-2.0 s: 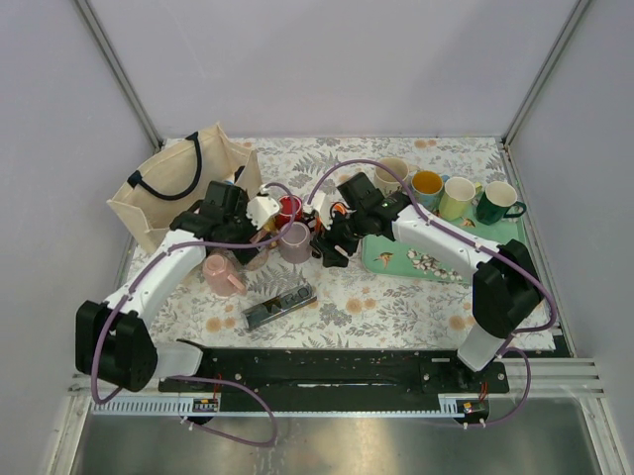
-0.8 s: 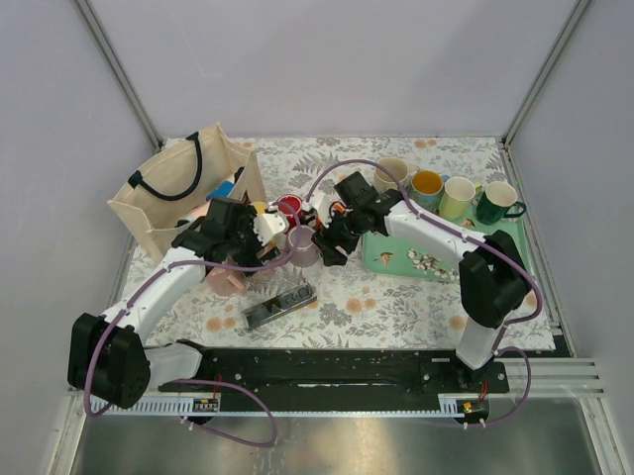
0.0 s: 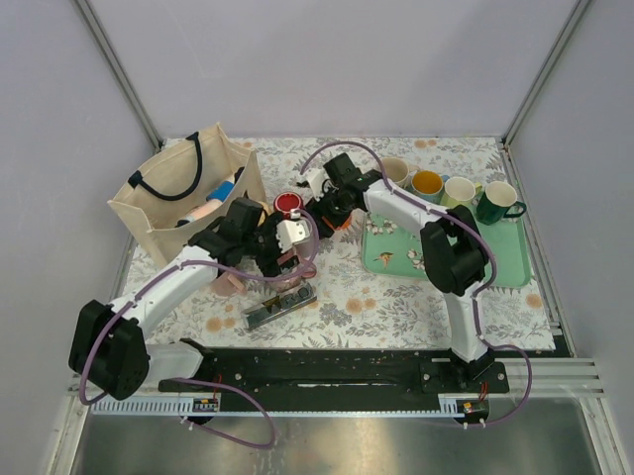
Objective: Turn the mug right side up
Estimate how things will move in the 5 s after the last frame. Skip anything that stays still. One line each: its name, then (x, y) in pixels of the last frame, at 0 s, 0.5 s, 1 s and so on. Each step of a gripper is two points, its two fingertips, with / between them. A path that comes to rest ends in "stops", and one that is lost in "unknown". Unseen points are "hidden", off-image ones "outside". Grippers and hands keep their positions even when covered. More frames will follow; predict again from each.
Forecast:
pink patterned mug: (285, 271) (285, 271) (285, 271) (281, 264) (284, 247) (298, 213) (301, 191) (300, 170) (300, 151) (307, 139) (312, 132)
robot's left gripper: (282, 242)/(291, 271) (275, 237)/(289, 269) (248, 244)/(274, 266) (219, 239)/(251, 247) (219, 232)/(250, 244) (228, 225)/(249, 258) (269, 206)/(282, 235) (275, 201)/(292, 228) (302, 188)/(316, 210) (296, 161)/(310, 178) (294, 137)/(306, 152)
robot's right gripper: (318, 236)/(330, 221) (329, 244)/(337, 227) (317, 274)/(320, 256) (303, 285)/(306, 271) (303, 278)/(304, 274) (314, 240)/(315, 237) (311, 228)/(311, 228) (307, 211)/(307, 212) (298, 173)/(298, 173) (300, 169)/(300, 169) (311, 153)/(311, 153)

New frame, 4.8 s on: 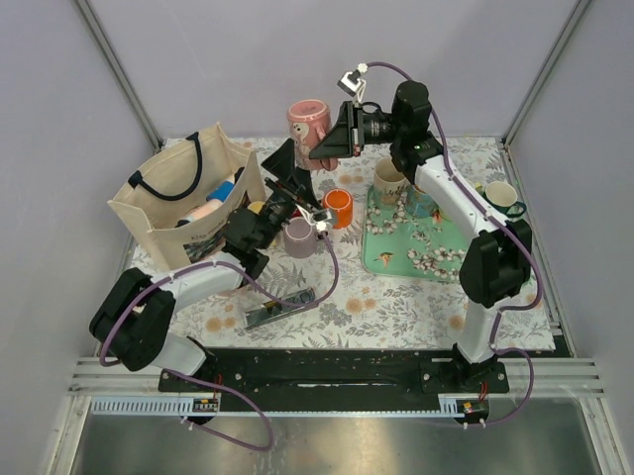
pink patterned mug: (311, 132) (313, 133) (312, 137) (322, 160) (353, 183) (411, 209) (440, 219) (439, 221) (427, 226) (419, 232) (417, 234)
robot's left gripper: (292, 139)/(306, 156) (297, 140)/(308, 155) (290, 141)/(293, 144) (271, 158)/(274, 159) (272, 208)/(292, 237) (263, 220)/(283, 249) (261, 226)/(278, 255) (254, 222)/(274, 252) stops
robot's right gripper: (309, 156)/(309, 156) (317, 153)/(317, 153) (320, 166)/(320, 168) (321, 180)/(321, 182) (322, 189)/(323, 191) (384, 235)/(386, 234) (457, 253)/(457, 250) (447, 248)/(447, 245) (439, 261)/(438, 254) (424, 271)/(423, 256) (414, 275)/(410, 253)

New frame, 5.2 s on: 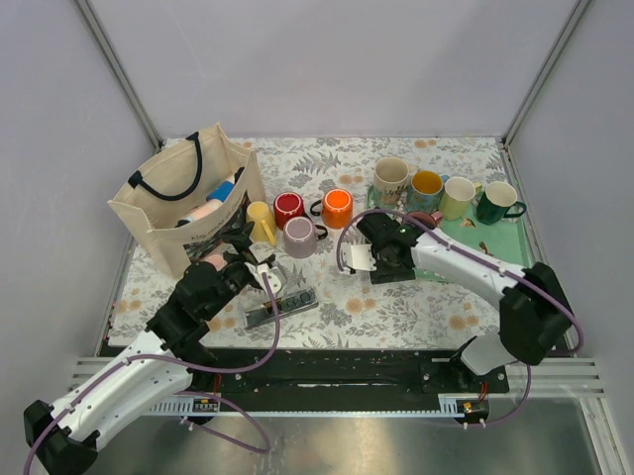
pink patterned mug: (417, 234) (417, 234) (417, 234) (417, 234) (416, 234) (404, 236) (393, 237) stops
robot's left gripper: (255, 223)/(275, 253) (261, 218)/(280, 250) (274, 231)/(290, 266) (273, 233)/(288, 268) (272, 232)/(288, 267) (265, 228)/(282, 262) (259, 226)/(279, 259) (251, 214)/(279, 241) (220, 212)/(252, 235) (213, 246)/(220, 281) (211, 249)/(210, 281)
robot's right gripper: (405, 272)/(401, 249) (405, 245)/(410, 224) (399, 256)/(404, 244) (396, 254)/(402, 244) (401, 237)/(411, 224) (411, 247)/(415, 242) (387, 243)/(388, 242) (364, 214)/(383, 190) (353, 227)/(374, 206) (334, 236)/(351, 213) (335, 246)/(349, 222)

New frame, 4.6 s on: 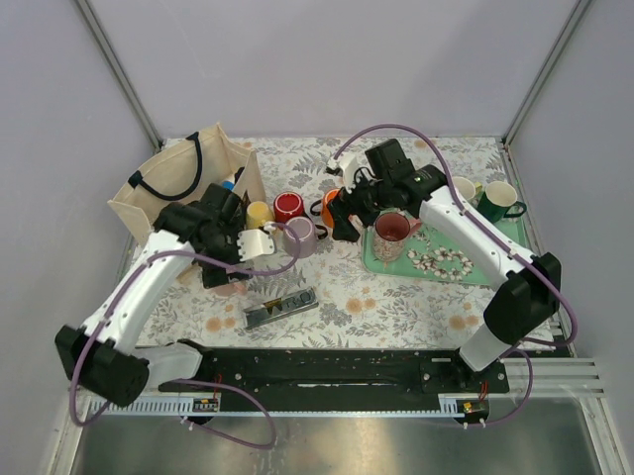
plain pink mug: (223, 275) (225, 275) (232, 273) (262, 269) (282, 269) (288, 280) (298, 288) (309, 287) stops
flat dark package: (280, 308) (280, 308) (280, 308) (280, 308) (280, 308) (281, 313) (281, 321) stops
robot's left gripper: (214, 247)/(220, 282) (209, 251)/(208, 283) (219, 255)/(219, 281) (246, 251)/(256, 272) (262, 253)/(276, 268) (272, 268)/(286, 278) (285, 270)/(285, 270) (263, 261)/(281, 281) (245, 246)/(269, 270) (204, 243)/(237, 253) (193, 239)/(227, 244)
robot's right gripper: (334, 236)/(350, 213) (335, 246)/(349, 222) (338, 248)/(350, 223) (337, 250)/(346, 228) (322, 263)/(328, 246) (310, 273)/(315, 260) (307, 274)/(313, 261) (323, 274)/(328, 255) (332, 286)/(334, 254) (314, 300)/(313, 267) (310, 298)/(309, 266)

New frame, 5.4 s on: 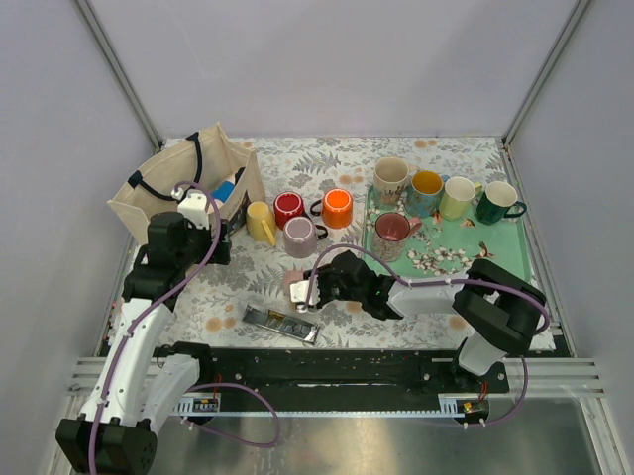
plain pink mug: (306, 288) (357, 289) (378, 290) (383, 291) (388, 292) (388, 292) (397, 290) (419, 281) (423, 263) (422, 252) (423, 248)
robot's left gripper: (196, 239)/(230, 243) (199, 231)/(231, 235) (206, 224)/(238, 232) (211, 215)/(242, 224) (215, 216)/(245, 223) (214, 215)/(244, 222) (219, 212)/(248, 216) (224, 191)/(253, 197) (229, 185)/(257, 194) stops
robot's right gripper: (306, 283)/(305, 272) (350, 272)/(350, 268) (384, 290)/(382, 280) (393, 284)/(391, 266) (385, 299)/(392, 276) (368, 299)/(377, 286) (383, 305)/(384, 302) (419, 292)/(419, 292) (432, 256)/(432, 256) stops

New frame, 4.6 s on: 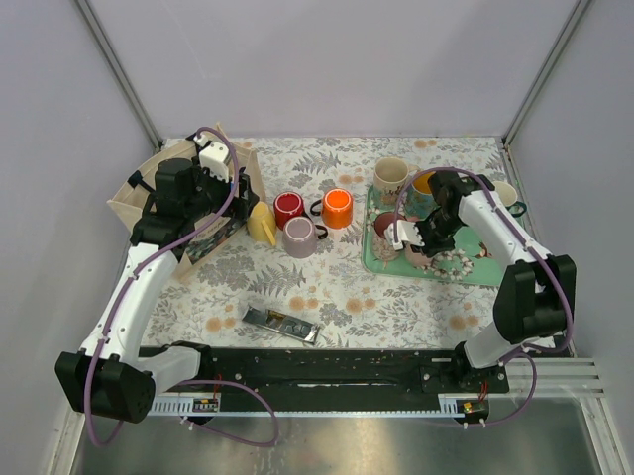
lilac mug with black handle: (300, 237) (300, 237) (300, 237) (300, 237) (300, 237) (299, 239) (300, 247) (301, 249) (293, 233) (289, 235) (279, 257)
robot's left gripper: (229, 186)/(258, 197) (229, 186)/(258, 197) (227, 187)/(257, 200) (229, 202)/(255, 224) (221, 216)/(247, 242) (222, 219)/(248, 244) (223, 218)/(248, 244) (256, 234)/(269, 268) (281, 220)/(289, 242) (284, 223)/(285, 224) (283, 237)/(284, 239)
robot's right gripper: (427, 254)/(427, 254) (427, 255)/(427, 254) (430, 250)/(426, 232) (364, 226)/(364, 205) (323, 241)/(321, 223) (318, 236)/(316, 222) (317, 245)/(317, 241) (315, 242)/(315, 239) (312, 240)/(313, 238) (308, 231)/(312, 231) (351, 195)/(365, 176)

